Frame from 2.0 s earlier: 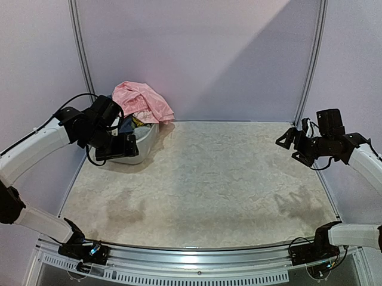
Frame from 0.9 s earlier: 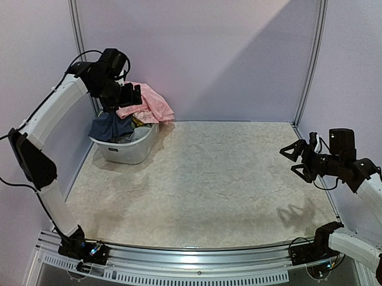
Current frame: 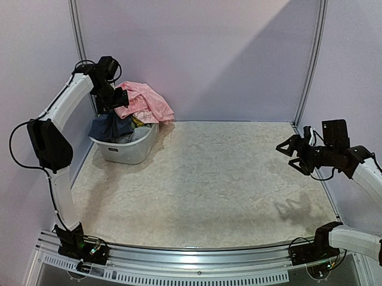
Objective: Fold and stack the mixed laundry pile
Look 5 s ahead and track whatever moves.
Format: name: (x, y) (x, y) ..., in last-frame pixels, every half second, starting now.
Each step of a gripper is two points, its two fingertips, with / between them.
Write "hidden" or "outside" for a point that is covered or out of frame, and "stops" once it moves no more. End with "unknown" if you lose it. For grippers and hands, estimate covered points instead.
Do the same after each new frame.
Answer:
pink patterned shorts: (143, 103) (143, 103) (144, 102) (145, 97) (154, 96) (185, 133) (202, 137) (198, 132) stops
robot's left gripper: (109, 113)/(127, 107) (115, 116)/(125, 110) (122, 109)/(123, 108) (128, 72)/(128, 72) (153, 57)/(154, 56) (195, 77)/(196, 77) (223, 92)/(223, 91) (221, 85)/(221, 84) (216, 80)/(216, 79) (215, 79)/(215, 79) (212, 82)/(212, 81)
robot's right gripper: (277, 148)/(289, 162) (277, 147)/(289, 162) (277, 147)/(290, 162) (278, 142)/(290, 156) (278, 126)/(289, 139) (277, 125)/(284, 136) (257, 150)/(265, 154) (239, 155)/(253, 154) (226, 155)/(236, 152) (226, 156)/(231, 154) (231, 155)/(231, 155)

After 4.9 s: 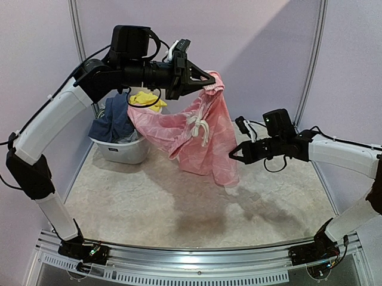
pink patterned shorts: (197, 132) (201, 119) (218, 104) (263, 119) (270, 146) (237, 171) (215, 185) (212, 181) (212, 183) stops
robot's left gripper: (213, 81)/(213, 80) (199, 73)/(200, 73) (191, 64)/(192, 64) (210, 51)/(210, 50) (226, 87)/(226, 86) (188, 79)/(188, 78) (170, 149)/(170, 148) (172, 139)/(172, 139) (157, 129)/(177, 121) (139, 143)/(159, 142) (130, 181)/(145, 179)
robot's right gripper: (230, 156)/(230, 156) (254, 109)/(254, 109) (285, 87)/(285, 87) (327, 64)/(327, 64) (368, 62)/(368, 62) (317, 58)/(317, 58) (257, 129)/(257, 129) (253, 117)/(253, 117) (242, 113)/(261, 112) (250, 125)/(269, 125) (269, 153)/(285, 155)

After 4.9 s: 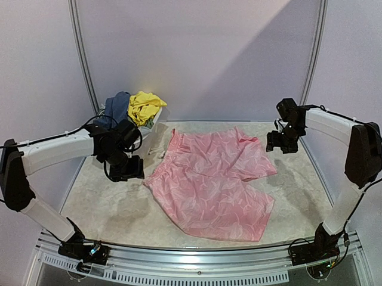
pink patterned shorts: (213, 184) (213, 184) (213, 184) (213, 184) (213, 185) (215, 191) stops
robot's left gripper: (128, 179)/(144, 177) (142, 187)/(154, 183) (144, 184)/(154, 180) (148, 184)/(155, 181) (150, 185)/(150, 185) (144, 196)/(144, 196) (132, 203)/(148, 195) (112, 196)/(134, 188) (106, 197)/(127, 189) (107, 193)/(127, 186) (108, 193)/(128, 187)
robot's right gripper: (267, 150)/(283, 152) (273, 163)/(286, 167) (272, 165)/(283, 169) (269, 169)/(277, 173) (270, 171)/(270, 171) (280, 178)/(280, 178) (281, 159)/(294, 163) (259, 136)/(271, 137) (246, 141)/(257, 141) (243, 146)/(252, 146) (245, 146)/(250, 146)

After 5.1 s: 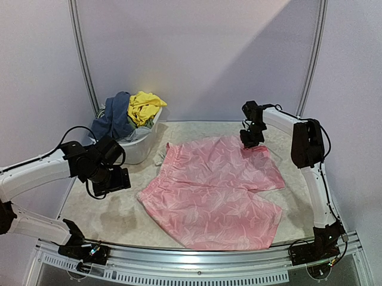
robot's left gripper: (109, 191)/(130, 185) (112, 188)/(132, 184) (110, 188)/(131, 185) (107, 182)/(129, 179) (91, 175)/(116, 172) (101, 184)/(120, 184) (127, 199)/(140, 198) (134, 200)/(145, 200) (149, 197)/(150, 197) (145, 198)/(146, 198) (145, 193)/(145, 193)
robot's right gripper: (246, 147)/(249, 147) (251, 141)/(252, 141) (256, 132)/(262, 131) (257, 111)/(270, 111) (254, 117)/(271, 119) (261, 137)/(284, 142) (254, 181)/(275, 187) (236, 198)/(250, 200) (242, 194)/(253, 195) (236, 163)/(246, 163) (239, 151)/(250, 151)

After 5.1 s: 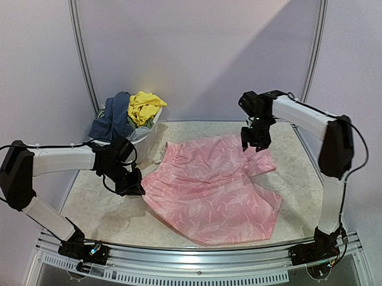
pink patterned shorts: (213, 189) (208, 191) (207, 191) (205, 191) (204, 191) (203, 190) (204, 187) (203, 187) (199, 189) stops
robot's left gripper: (144, 194)/(145, 193) (137, 201)/(138, 201) (136, 204)/(137, 204) (136, 204)/(137, 204) (136, 205)/(136, 205) (127, 198)/(128, 197) (130, 185)/(130, 184) (127, 184)/(128, 184) (123, 197)/(123, 197) (126, 197)/(127, 197) (128, 201)/(129, 200)
robot's right gripper: (243, 150)/(256, 151) (267, 202)/(283, 207) (254, 233)/(267, 237) (257, 238)/(267, 240) (264, 234)/(264, 234) (269, 211)/(269, 211) (277, 182)/(277, 182) (269, 188)/(269, 188) (247, 176)/(249, 176) (233, 163)/(242, 164) (246, 201)/(254, 203)

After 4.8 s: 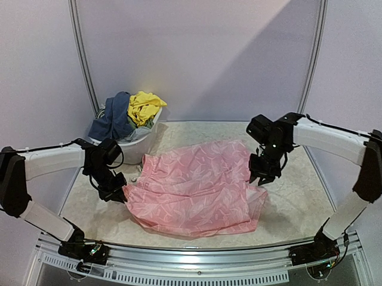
pink patterned shorts: (199, 189) (199, 189) (198, 190) (197, 190) (197, 190) (197, 190) (197, 188) (196, 191) (193, 199) stops
robot's left gripper: (126, 201)/(126, 201) (128, 201)/(129, 200) (128, 200)/(128, 199) (126, 201)/(127, 201) (126, 201)/(127, 201) (126, 201)/(127, 201) (122, 198)/(123, 198) (116, 198)/(117, 197) (114, 210)/(115, 209) (117, 208)/(118, 207) (118, 207)/(119, 206)
robot's right gripper: (249, 183)/(257, 185) (245, 212)/(254, 214) (241, 217)/(250, 219) (240, 218)/(249, 220) (241, 219)/(245, 220) (238, 216)/(241, 216) (244, 203)/(244, 203) (270, 206)/(270, 206) (260, 223)/(262, 223) (244, 227)/(252, 227) (243, 257)/(254, 256)

